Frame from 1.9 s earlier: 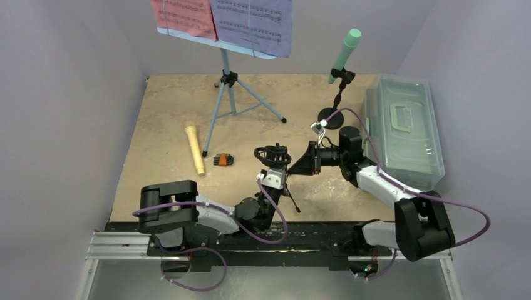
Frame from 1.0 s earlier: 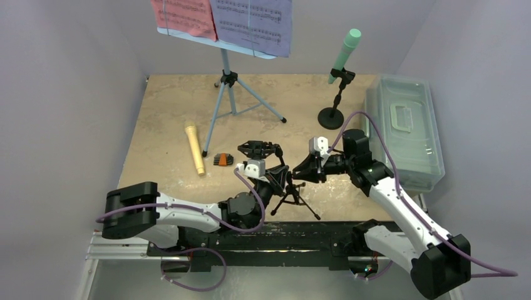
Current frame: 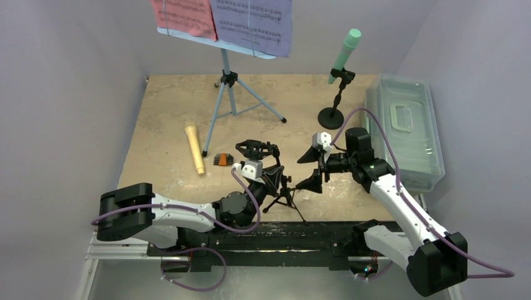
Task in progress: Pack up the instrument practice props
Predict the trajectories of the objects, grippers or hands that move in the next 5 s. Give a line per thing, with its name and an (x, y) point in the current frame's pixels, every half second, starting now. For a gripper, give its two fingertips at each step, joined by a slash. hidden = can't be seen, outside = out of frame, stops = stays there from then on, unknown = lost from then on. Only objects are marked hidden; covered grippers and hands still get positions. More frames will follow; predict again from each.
black tripod stand with shock mount: (271, 172) (266, 167) (265, 166) (266, 166) (267, 166) (269, 166) (273, 164) (275, 163) (275, 164) (280, 164) (279, 162)
robot's left gripper: (281, 164)/(282, 164) (275, 157)/(276, 157) (274, 154)/(275, 154) (276, 154)/(277, 155) (279, 154)/(280, 155) (280, 154)/(282, 154) (284, 153)/(285, 154) (288, 153)/(289, 154) (288, 153)/(289, 154) (285, 151)/(286, 151) (289, 153)/(290, 153)
robot's right gripper: (296, 185)/(298, 162) (297, 172)/(300, 158) (296, 165)/(297, 160) (295, 163)/(297, 162) (295, 163)/(297, 162) (295, 162)/(297, 162) (293, 163)/(295, 163) (292, 165)/(293, 165) (293, 165)/(293, 165) (297, 172)/(297, 166) (300, 188)/(300, 166)

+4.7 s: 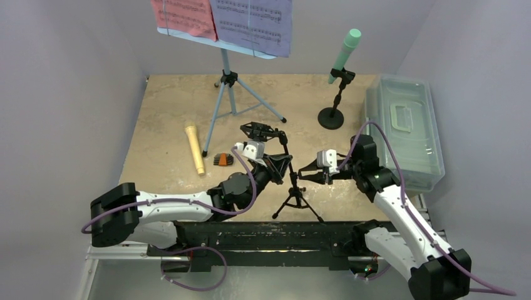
black tripod stand with shock mount: (282, 164) (278, 162) (267, 166) (261, 172) (261, 177) (261, 174) (261, 172) (261, 172) (261, 170) (246, 162) (228, 154)
robot's left gripper: (289, 153)/(290, 154) (288, 151)/(289, 152) (280, 157)/(281, 158) (264, 160)/(279, 171) (249, 163)/(268, 182) (256, 171)/(271, 187) (269, 172)/(277, 183) (273, 173)/(278, 179) (276, 174)/(277, 176) (266, 163)/(268, 165) (244, 157)/(247, 158)
robot's right gripper: (299, 176)/(299, 170) (301, 187)/(301, 164) (301, 178)/(302, 158) (298, 178)/(299, 163) (298, 180)/(299, 163) stops

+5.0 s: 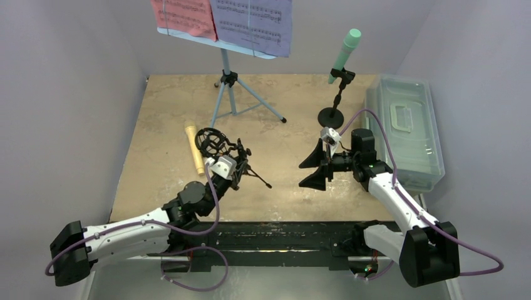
black tripod stand with shock mount: (227, 154) (211, 147) (194, 138) (176, 127) (159, 115) (145, 108) (152, 97) (159, 97) stops
robot's left gripper: (244, 156)/(246, 158) (227, 150)/(230, 151) (207, 139)/(210, 139) (190, 127)/(193, 127) (172, 115)/(175, 115) (154, 108)/(157, 107) (162, 96)/(164, 95) (159, 100)/(174, 96) (156, 109)/(177, 102) (163, 128)/(186, 121) (179, 137)/(202, 135)
robot's right gripper: (299, 183)/(299, 166) (299, 183)/(299, 166) (299, 183)/(299, 165) (300, 184)/(299, 166) (300, 184)/(299, 166) (300, 185)/(299, 166) (300, 185)/(299, 167) (300, 186)/(299, 167) (301, 186)/(301, 166) (303, 185)/(304, 163) (308, 184)/(310, 161)

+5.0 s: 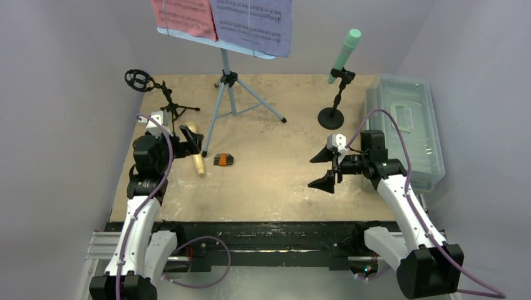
robot's right gripper: (308, 184)/(310, 161) (312, 182)/(316, 159) (316, 176)/(320, 151) (321, 157)/(329, 133) (327, 132)/(340, 111) (331, 116)/(348, 98) (332, 105)/(351, 88) (334, 97)/(353, 81) (342, 89)/(363, 76) (337, 97)/(356, 88) (334, 88)/(348, 82)

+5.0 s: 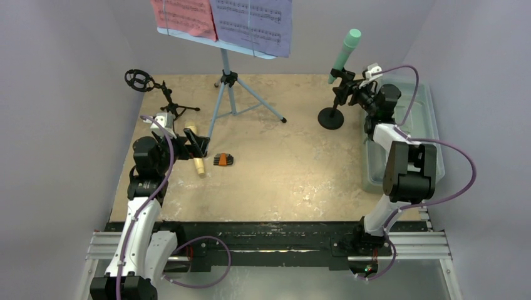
green toy microphone: (345, 54) (344, 53) (331, 69) (302, 104) (287, 130) (282, 146) (284, 151) (290, 148) (298, 138) (303, 132) (304, 131)
black round-base microphone stand: (334, 104) (334, 104) (323, 120) (307, 149) (301, 164) (300, 170) (300, 171) (300, 170) (301, 167) stops
robot's left gripper: (187, 138)/(208, 138) (189, 138)/(210, 139) (199, 133)/(216, 138) (208, 134)/(224, 142) (222, 139)/(235, 150) (232, 145)/(245, 159) (256, 159)/(268, 178) (270, 151)/(283, 175) (282, 131)/(295, 156) (291, 130)/(302, 151) (298, 124)/(309, 143)
robot's right gripper: (334, 88)/(348, 82) (339, 85)/(341, 84) (329, 100)/(331, 98) (304, 131)/(306, 127) (296, 154)/(297, 150) (294, 161)/(294, 156) (294, 164)/(294, 159) (297, 162)/(296, 157) (299, 160)/(299, 154) (301, 165)/(300, 151) (304, 167)/(304, 147)

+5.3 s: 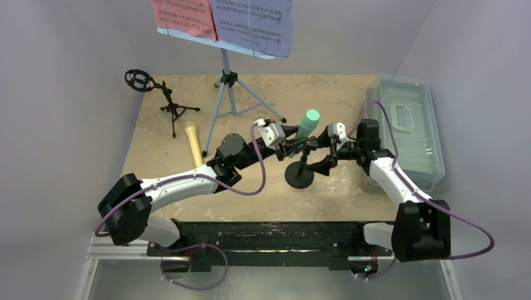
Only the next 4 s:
green toy microphone: (304, 132) (304, 132) (292, 135) (276, 140) (259, 144) (236, 148) (212, 153) (193, 157) (185, 162)
robot's left gripper: (304, 130)/(307, 135) (304, 129)/(308, 137) (304, 129)/(308, 137) (293, 124)/(298, 131) (259, 139)/(265, 144) (227, 150)/(235, 151) (198, 149)/(206, 148) (186, 153)/(194, 151) (177, 157)/(184, 154)
robot's right gripper: (304, 167)/(305, 147) (308, 160)/(311, 135) (308, 149)/(310, 138) (309, 147)/(310, 140) (308, 154)/(312, 133) (309, 155)/(313, 130) stops

